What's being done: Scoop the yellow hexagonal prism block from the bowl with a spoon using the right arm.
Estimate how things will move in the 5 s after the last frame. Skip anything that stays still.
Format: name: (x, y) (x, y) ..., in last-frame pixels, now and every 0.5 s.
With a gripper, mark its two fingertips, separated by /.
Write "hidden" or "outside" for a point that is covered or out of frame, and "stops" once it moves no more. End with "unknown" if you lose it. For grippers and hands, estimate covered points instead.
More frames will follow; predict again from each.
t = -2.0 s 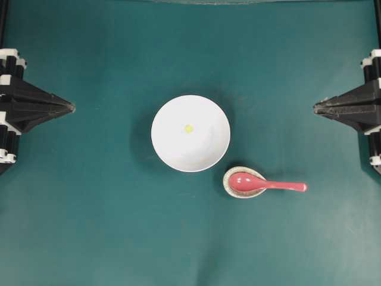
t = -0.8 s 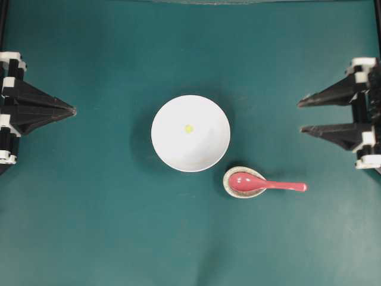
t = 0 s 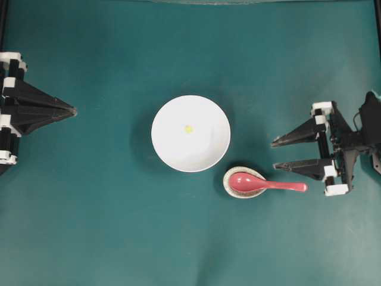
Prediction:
red spoon: (264, 184) (264, 184) (264, 184) (264, 184) (264, 184) (264, 184) (264, 184) (264, 183) (263, 181) (262, 174) (248, 153)
robot's right gripper: (282, 173)/(277, 137) (279, 190)/(275, 155) (280, 199)/(278, 166) (279, 197)/(278, 164) (279, 199)/(278, 167) (280, 198)/(279, 167) (280, 198)/(279, 167) (278, 197)/(277, 169) (276, 190)/(276, 170) (276, 184)/(276, 163) (264, 168)/(264, 146)

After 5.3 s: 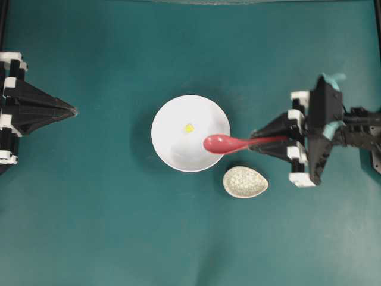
red spoon: (242, 143) (230, 138) (219, 132) (214, 130) (210, 127) (207, 130) (210, 134) (212, 132) (203, 131) (191, 128) (186, 127)
yellow hexagonal block: (189, 129) (189, 129) (189, 129) (189, 129) (189, 129) hidden (189, 129) (188, 129) (181, 128) (168, 124) (162, 123)
robot's right gripper: (253, 151)/(254, 129) (242, 136)/(244, 115) (226, 137)/(228, 117) (224, 139)/(225, 120) (220, 136)/(225, 118) (216, 137)/(222, 119) (222, 140)/(227, 121) (223, 139)/(228, 119) (211, 138)/(216, 118) (199, 134)/(203, 114) (192, 133)/(197, 113)

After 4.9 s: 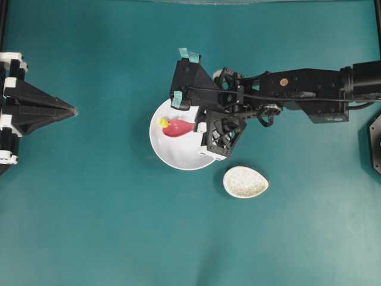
red spoon: (187, 127) (185, 127) (188, 129) (192, 129) (203, 127) (219, 127) (218, 129) (216, 132) (214, 135) (209, 134) (202, 131)
yellow hexagonal block: (163, 123) (160, 122) (161, 123) hidden hidden (195, 136) (195, 136) (195, 136) (195, 136) (192, 133) (183, 130)
robot's right gripper: (193, 133)/(198, 113) (190, 133)/(195, 113) (195, 137)/(199, 117) (198, 138)/(202, 118) (211, 134)/(214, 113) (234, 135)/(239, 115) (228, 136)/(234, 116) (229, 141)/(235, 121) (226, 143)/(232, 123) (221, 142)/(228, 123) (209, 139)/(215, 120)

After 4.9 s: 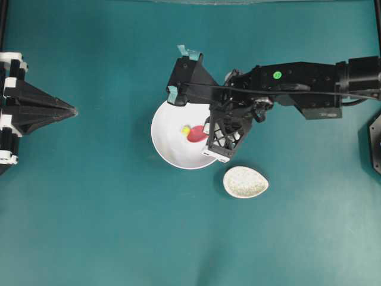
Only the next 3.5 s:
red spoon: (204, 132) (194, 130) (191, 127) (199, 123) (203, 120) (201, 113) (208, 104) (215, 100)
yellow hexagonal block: (186, 130) (174, 128) (167, 124) (174, 122) (177, 119) (174, 112) (182, 104) (187, 100)
robot's right gripper: (211, 139)/(218, 120) (198, 136)/(203, 117) (197, 134)/(202, 115) (208, 132)/(212, 112) (213, 129)/(216, 108) (214, 123)/(216, 100) (225, 116)/(226, 91) (232, 114)/(232, 88)

